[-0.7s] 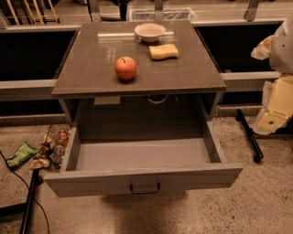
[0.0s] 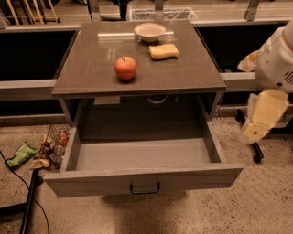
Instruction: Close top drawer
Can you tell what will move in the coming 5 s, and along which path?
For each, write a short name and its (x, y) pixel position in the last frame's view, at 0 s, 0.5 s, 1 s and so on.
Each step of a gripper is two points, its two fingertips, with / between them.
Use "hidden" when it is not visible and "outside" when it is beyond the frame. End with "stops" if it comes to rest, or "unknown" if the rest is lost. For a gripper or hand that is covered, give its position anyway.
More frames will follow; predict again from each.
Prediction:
white gripper with yellow fingers: (239, 68)/(244, 140) (215, 99)/(218, 155) (191, 130)/(192, 171) (172, 162)/(172, 181) (168, 174)/(168, 180) (167, 181)/(168, 184) (165, 194)/(167, 198) (165, 196)/(166, 200) (165, 198)/(166, 202) (165, 188)/(169, 212) (167, 170)/(179, 231)

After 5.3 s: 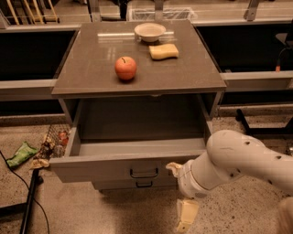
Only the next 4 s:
gray top drawer: (142, 134) (142, 132) (142, 128) (141, 123) (141, 122) (141, 118) (140, 114) (140, 112) (140, 110)
white gripper with yellow fingers: (166, 166)/(179, 230) (165, 158)/(181, 214) (166, 155)/(178, 192) (169, 154)/(172, 168) (172, 151)/(172, 154) (172, 137)/(176, 169) (174, 129)/(178, 172) (176, 124)/(179, 170) (178, 119)/(180, 167)

